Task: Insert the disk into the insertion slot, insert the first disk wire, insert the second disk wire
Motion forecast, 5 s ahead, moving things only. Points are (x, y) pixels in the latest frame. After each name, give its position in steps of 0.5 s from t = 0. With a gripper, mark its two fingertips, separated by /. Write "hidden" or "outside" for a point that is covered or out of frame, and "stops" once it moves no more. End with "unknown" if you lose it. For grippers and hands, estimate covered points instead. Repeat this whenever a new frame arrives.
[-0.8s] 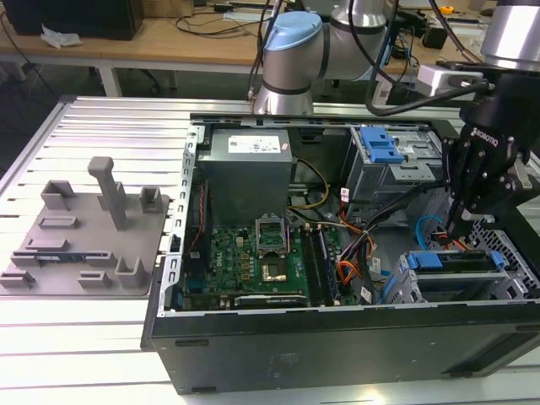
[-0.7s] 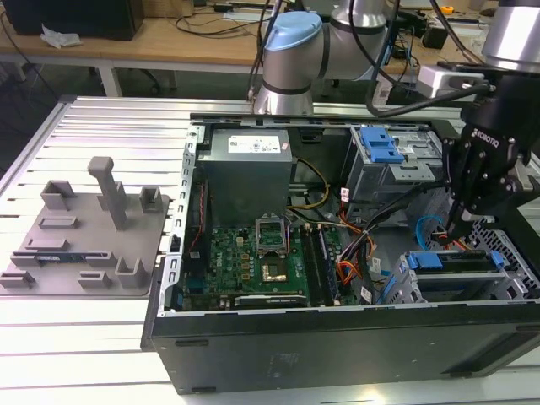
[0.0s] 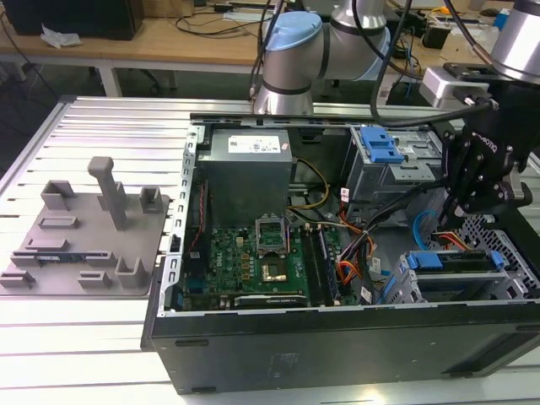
blue SATA data cable: (422, 222) (423, 222) (425, 223) (428, 225) (431, 228) stops
gripper: (448, 221)/(450, 225) (448, 221)/(450, 225) (454, 223)/(456, 227) (458, 230)/(461, 234) (462, 238)/(464, 242) (462, 242)/(464, 246) (463, 244)/(465, 248) stops

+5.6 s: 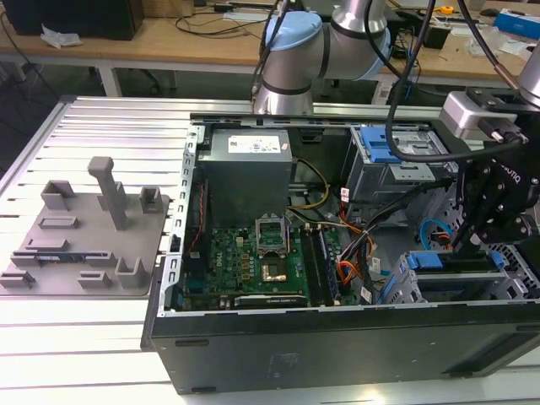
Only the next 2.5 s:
gripper: (463, 247)/(465, 251) (461, 249)/(464, 253) (455, 249)/(460, 258) (459, 232)/(470, 250) (471, 210)/(477, 218) (477, 207)/(477, 207)

